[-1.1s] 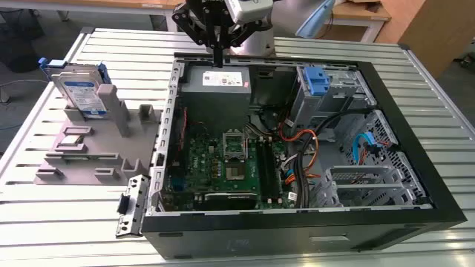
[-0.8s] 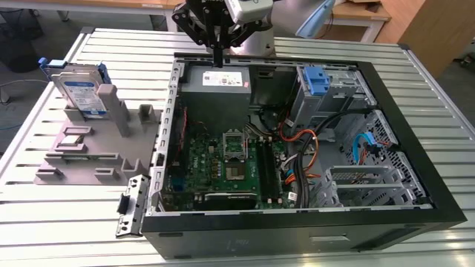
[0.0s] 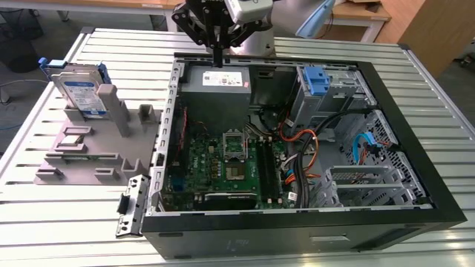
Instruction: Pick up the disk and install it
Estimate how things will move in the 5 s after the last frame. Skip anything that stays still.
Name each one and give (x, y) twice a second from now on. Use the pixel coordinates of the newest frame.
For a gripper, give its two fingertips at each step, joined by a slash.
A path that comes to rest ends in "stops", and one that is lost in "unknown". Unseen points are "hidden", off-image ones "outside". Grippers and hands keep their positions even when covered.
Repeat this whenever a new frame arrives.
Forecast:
gripper: (219, 66)/(219, 66) (217, 66)/(217, 66) (215, 66)/(214, 66) (214, 66)/(213, 66) (213, 66)/(213, 66) (212, 66)/(212, 66) (211, 66)/(211, 66) (208, 66)/(208, 66) stops

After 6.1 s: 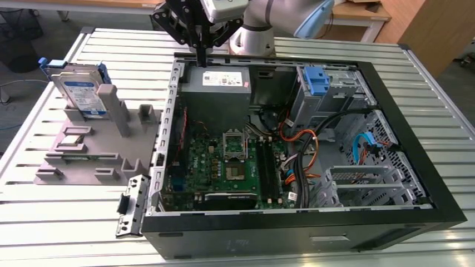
gripper: (204, 66)/(204, 66) (203, 66)/(203, 66) (201, 66)/(201, 66) (199, 66)/(199, 66) (199, 66)/(199, 66) (198, 66)/(198, 66) (196, 66)/(196, 66) (194, 66)/(194, 66) (191, 66)/(191, 66) (188, 66)/(188, 66) (185, 66)/(185, 66)

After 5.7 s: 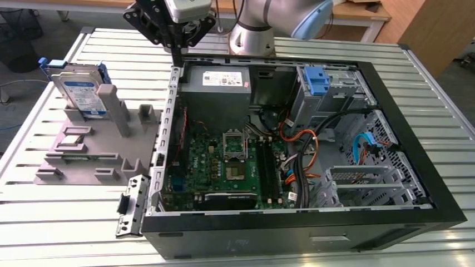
gripper: (181, 66)/(181, 66) (178, 66)/(178, 66) (174, 66)/(174, 66) (171, 66)/(170, 66) (166, 66)/(166, 66) (162, 66)/(162, 66) (161, 66)/(161, 66) (160, 66)/(159, 66) (155, 66)/(155, 66) (148, 66)/(148, 66) (141, 66)/(141, 66)

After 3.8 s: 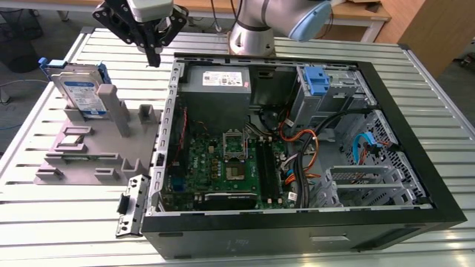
gripper: (157, 66)/(157, 66) (151, 66)/(151, 66) (144, 66)/(144, 66) (138, 66)/(138, 66) (134, 66)/(134, 66) (132, 66)/(132, 66) (131, 66)/(131, 66) stops

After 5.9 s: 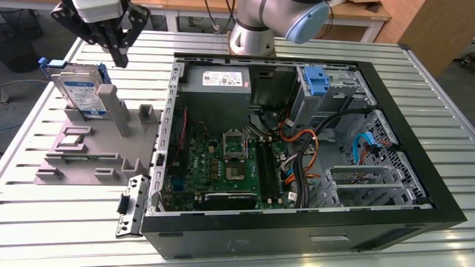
gripper: (125, 67)/(124, 67) (120, 67)/(120, 67) (115, 68)/(115, 68) (110, 68)/(110, 68) (106, 68)/(106, 68) (102, 68)/(102, 68) (101, 68)/(100, 68) (100, 68)/(99, 68) (97, 68)/(97, 68) (94, 69)/(94, 69) (90, 69)/(90, 69)

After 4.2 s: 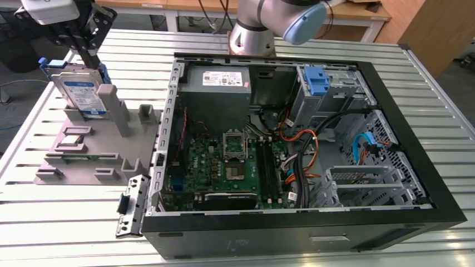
gripper: (96, 69)/(96, 69) (92, 69)/(92, 69) (89, 69)/(89, 69) (88, 69)/(88, 69) (87, 69)/(87, 69) (87, 69)/(87, 69) (86, 69)/(86, 69) (83, 69)/(83, 69) (81, 67)/(80, 67) (80, 65)/(80, 65) (80, 62)/(80, 62)

